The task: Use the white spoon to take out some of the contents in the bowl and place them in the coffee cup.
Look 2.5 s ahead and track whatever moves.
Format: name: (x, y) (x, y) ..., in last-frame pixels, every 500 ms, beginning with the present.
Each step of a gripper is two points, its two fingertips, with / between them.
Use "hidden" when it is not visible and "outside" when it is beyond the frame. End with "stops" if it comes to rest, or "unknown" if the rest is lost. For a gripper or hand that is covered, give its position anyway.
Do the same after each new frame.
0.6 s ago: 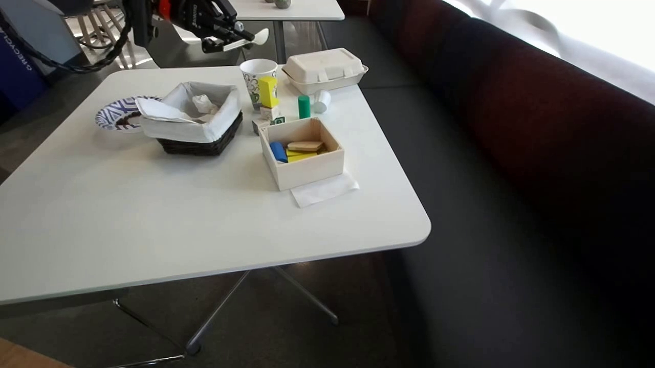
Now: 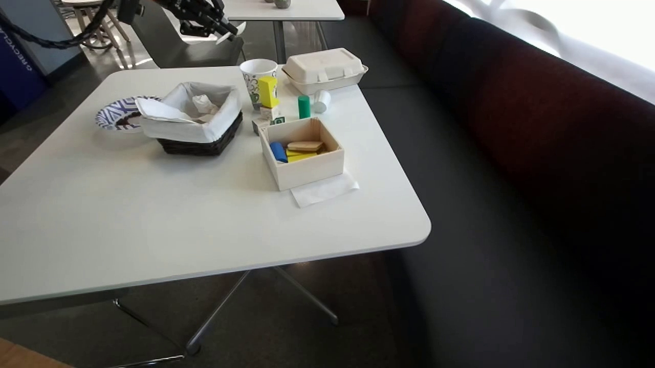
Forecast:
white plastic spoon: (231, 33) (197, 46) (179, 56) (162, 74) (145, 95) (128, 116)
gripper: (237, 32)/(234, 37) (205, 43)/(201, 47) (183, 54)/(179, 57) (142, 103)/(136, 105) (138, 112)/(118, 116) (134, 56)/(88, 61)

